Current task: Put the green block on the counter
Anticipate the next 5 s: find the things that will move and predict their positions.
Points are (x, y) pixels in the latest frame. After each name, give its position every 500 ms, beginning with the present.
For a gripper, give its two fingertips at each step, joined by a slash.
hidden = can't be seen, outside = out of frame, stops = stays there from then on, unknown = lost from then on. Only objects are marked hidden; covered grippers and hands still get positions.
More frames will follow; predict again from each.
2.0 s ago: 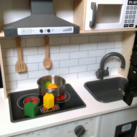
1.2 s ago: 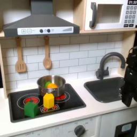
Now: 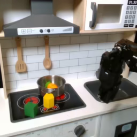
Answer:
gripper: (104, 102)/(108, 99) (95, 102)/(105, 94) (82, 99)/(91, 91) (73, 97)/(81, 90) (67, 100)/(73, 92) (60, 100)/(65, 92) (45, 101)/(50, 92) (34, 105)/(39, 96) (30, 109)/(35, 99) (27, 112)/(33, 103) (27, 112)/(32, 102)

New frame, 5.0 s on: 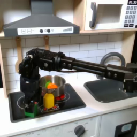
gripper: (27, 112)/(32, 102) (27, 115)/(33, 105) (23, 119)/(27, 109) (19, 111)/(23, 102) (19, 107)/(23, 98) (20, 111)/(24, 101) (25, 114)/(29, 104) (27, 111)/(31, 102) (26, 108)/(28, 99) (24, 108)/(27, 99) (24, 112)/(28, 103)

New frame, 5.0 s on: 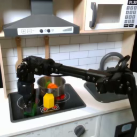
green block: (30, 108) (30, 108) (30, 106) (30, 103) (30, 99) (32, 98) (36, 98) (40, 96) (49, 93) (60, 94) (64, 95)
gripper: (24, 112)/(28, 103) (24, 113)/(27, 105) (24, 111)/(26, 107) (25, 107)/(27, 103) (24, 101)/(27, 97) (27, 99)/(29, 95) (30, 100)/(34, 95) (34, 97)/(38, 93) (43, 94)/(47, 90) (55, 95)/(60, 91) (57, 98)/(63, 94)

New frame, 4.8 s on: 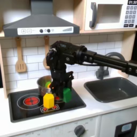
green block: (65, 95) (63, 96) (58, 96) (45, 95) (33, 98) (25, 103) (22, 108) (23, 110) stops
gripper: (59, 96)/(64, 92) (55, 98)/(61, 95) (54, 98)/(59, 95) (38, 97)/(43, 94) (25, 100)/(29, 97) (17, 105)/(22, 101) (15, 111)/(20, 107) (15, 113)/(21, 108) (12, 117)/(21, 109) stops

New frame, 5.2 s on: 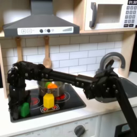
green block: (23, 110) (23, 110) (24, 109) (28, 107) (41, 105) (54, 101) (64, 98) (70, 100) (73, 102) (74, 100) (72, 95)
gripper: (12, 117)/(21, 109) (14, 115)/(20, 111) (17, 115)/(21, 111) (20, 111)/(25, 107) (34, 109)/(40, 105) (48, 104)/(53, 101) (58, 102)/(64, 99) (65, 103)/(71, 101) (68, 107)/(74, 105) (68, 104)/(74, 102) (66, 98)/(71, 97)

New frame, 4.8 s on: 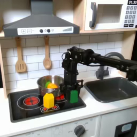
green block: (73, 96) (72, 94) (71, 95) (71, 99) stops
gripper: (67, 100)/(72, 98) (65, 97)/(70, 95) (66, 96)/(72, 94) (64, 96)/(74, 93) (64, 97)/(74, 94) (65, 96)/(74, 94) (65, 97)/(74, 94) (64, 97)/(74, 94) (62, 99)/(72, 96) (62, 101)/(72, 98) (64, 102)/(74, 99)

